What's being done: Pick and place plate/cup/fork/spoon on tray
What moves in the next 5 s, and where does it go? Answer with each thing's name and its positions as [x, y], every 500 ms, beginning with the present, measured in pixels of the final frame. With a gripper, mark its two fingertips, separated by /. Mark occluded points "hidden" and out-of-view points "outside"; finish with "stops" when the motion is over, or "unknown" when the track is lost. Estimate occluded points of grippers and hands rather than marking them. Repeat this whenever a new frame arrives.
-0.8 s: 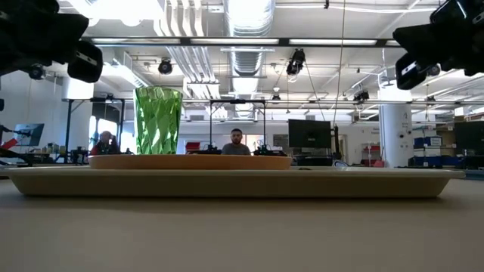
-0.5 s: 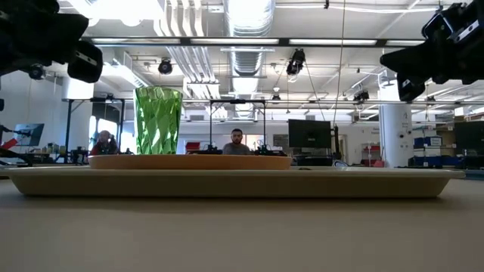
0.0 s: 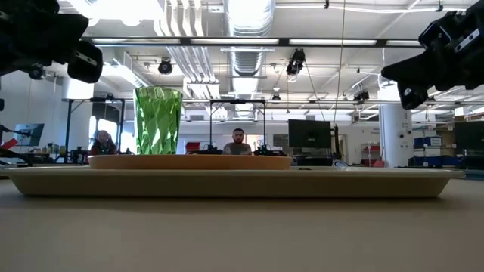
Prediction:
robot's left gripper: [83, 25]/[83, 25] [92, 48]/[92, 48] [98, 53]/[98, 53] stops

